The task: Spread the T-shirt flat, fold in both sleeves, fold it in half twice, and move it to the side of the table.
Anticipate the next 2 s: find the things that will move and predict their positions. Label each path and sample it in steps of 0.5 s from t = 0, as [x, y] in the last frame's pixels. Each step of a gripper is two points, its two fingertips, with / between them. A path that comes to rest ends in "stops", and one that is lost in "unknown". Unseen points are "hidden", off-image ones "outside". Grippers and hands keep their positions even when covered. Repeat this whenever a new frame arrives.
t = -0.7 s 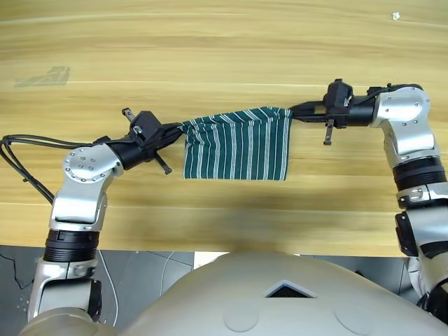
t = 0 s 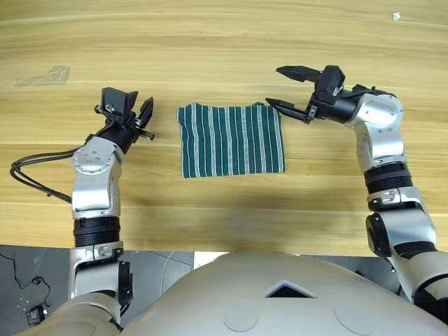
green striped folded T-shirt: [232, 140] [239, 131] [283, 120] [375, 116] [387, 119]
left gripper: [137, 92]/[152, 97] [146, 93]/[161, 96] [152, 98]/[167, 99] [162, 106]/[177, 107] [164, 67]/[183, 68]
right gripper: [265, 99]/[276, 69] [247, 114]/[254, 91] [270, 119]/[280, 102] [376, 80]/[402, 73] [363, 44]/[395, 42]

